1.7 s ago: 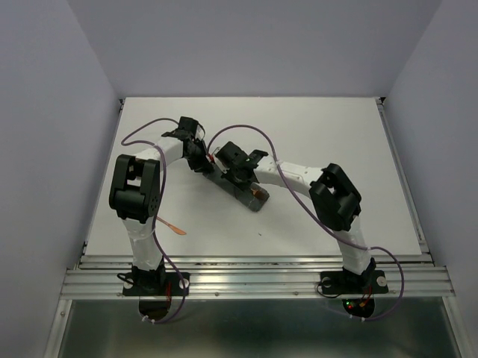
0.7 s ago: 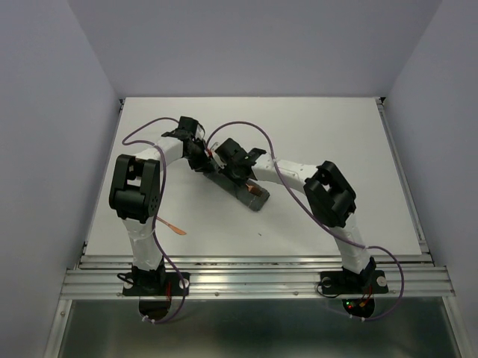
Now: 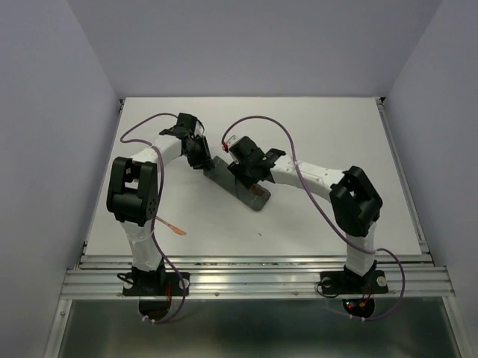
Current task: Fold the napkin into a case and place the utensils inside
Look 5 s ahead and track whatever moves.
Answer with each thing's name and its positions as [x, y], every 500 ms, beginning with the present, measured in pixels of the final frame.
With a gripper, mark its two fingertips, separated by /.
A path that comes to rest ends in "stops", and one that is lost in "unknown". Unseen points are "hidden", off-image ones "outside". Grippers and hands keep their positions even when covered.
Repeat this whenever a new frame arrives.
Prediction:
copper knife: [162, 220] [162, 220] [162, 220] [163, 219] [169, 215] [192, 214] [214, 214] [218, 213] [219, 213] [221, 216] [234, 210]
robot's left gripper: [210, 168]/[215, 166] [166, 167]/[177, 162] [149, 221]/[164, 206] [156, 220]/[162, 212] [166, 211]/[166, 211] [207, 212]/[207, 211] [209, 208]/[217, 200] [163, 187]/[171, 179] [151, 189]/[159, 180] [156, 188]/[164, 180] [169, 172]/[176, 166]
robot's right gripper: [248, 180]/[259, 169] [251, 186]/[268, 175] [245, 182]/[264, 171] [249, 186]/[268, 176] [250, 187]/[269, 177] [251, 189]/[269, 178] [238, 200]/[256, 188] [218, 204]/[231, 193] [210, 215]/[219, 205] [212, 211]/[213, 211] [224, 206]/[224, 205]

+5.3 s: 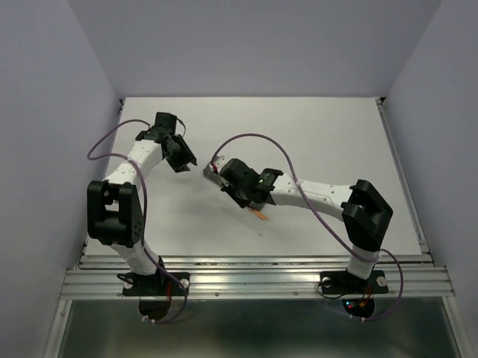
copper knife: [246, 204] [255, 204] [261, 202] [253, 197] [244, 188] stops
robot's left gripper: [189, 168]/[196, 164] [201, 165]/[206, 161] [201, 167]/[207, 164] [203, 168]/[208, 166] stops
robot's right gripper: [239, 197]/[240, 197] [259, 194]/[259, 194] [257, 198]/[257, 198] [248, 193]/[249, 193] [240, 186]/[240, 185] [234, 183]/[237, 179] [244, 183]/[246, 180] [243, 186]/[245, 183] [242, 189]/[244, 186] stops

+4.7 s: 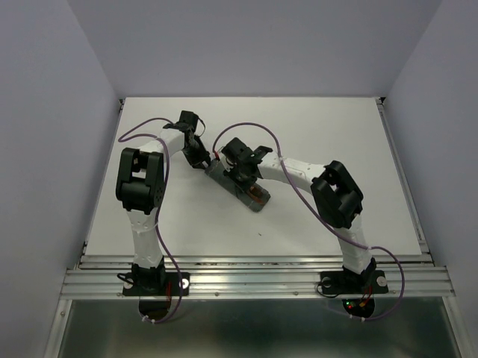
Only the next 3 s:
robot's left gripper: [206, 168]/[210, 165] [206, 168]/[210, 165] [206, 168]/[210, 166] [206, 169]/[210, 166] [206, 169]/[211, 166] [204, 168]/[210, 166] [195, 154]/[201, 151]
robot's right gripper: [242, 190]/[244, 187] [243, 189]/[243, 189] [240, 187]/[240, 186] [237, 188]/[237, 187] [235, 188]/[238, 185] [234, 181]/[247, 170] [266, 161]/[292, 157]

